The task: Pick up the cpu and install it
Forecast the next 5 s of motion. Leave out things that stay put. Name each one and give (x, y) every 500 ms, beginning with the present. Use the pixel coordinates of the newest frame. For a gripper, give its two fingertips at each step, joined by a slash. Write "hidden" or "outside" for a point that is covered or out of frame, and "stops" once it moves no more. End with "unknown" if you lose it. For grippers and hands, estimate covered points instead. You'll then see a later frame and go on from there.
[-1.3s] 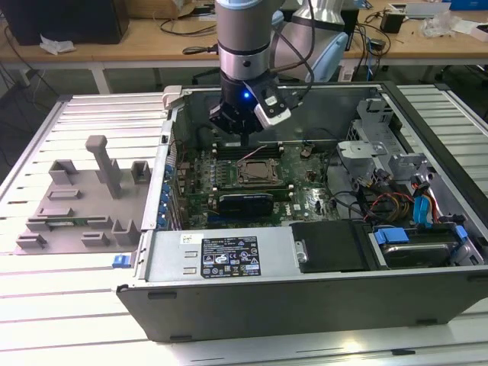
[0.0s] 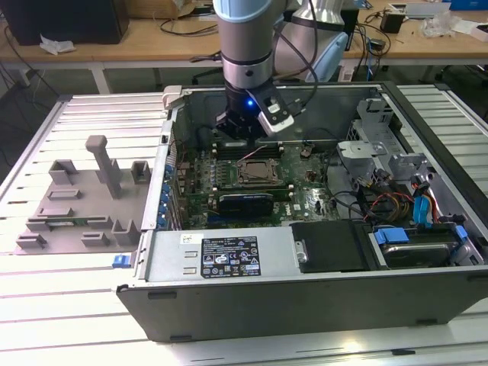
gripper: (252, 150)/(251, 150) (253, 151)/(252, 151) (255, 152)/(254, 152) (256, 152)/(256, 152) (257, 153)/(257, 153) (260, 153)/(260, 153) (261, 152)/(261, 152) (260, 152)/(260, 152) (258, 155)/(258, 155) stops

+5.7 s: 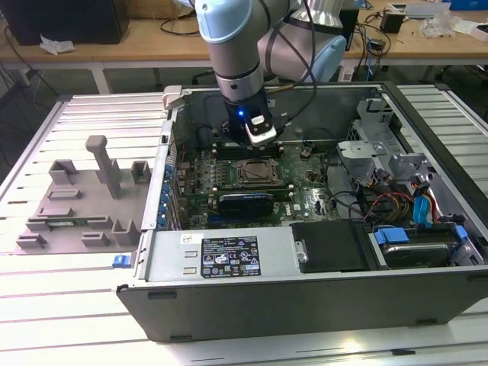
gripper: (259, 156)/(259, 156) (259, 158)/(259, 158) (259, 159)/(259, 159) (259, 157)/(259, 157) (259, 156)/(259, 156) (260, 154)/(259, 154) (258, 159)/(258, 159) (258, 163)/(257, 163) (259, 169)/(258, 169) stops

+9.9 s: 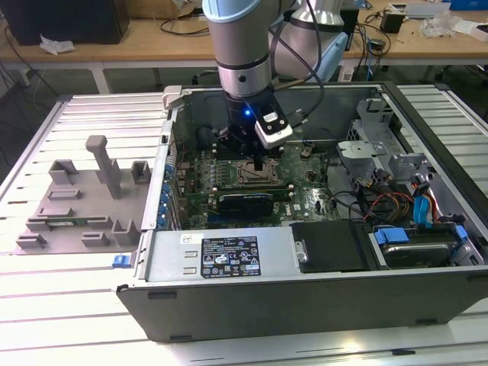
gripper: (260, 170)/(260, 170) (260, 174)/(260, 174) (260, 176)/(259, 176) (255, 177)/(255, 177) stops

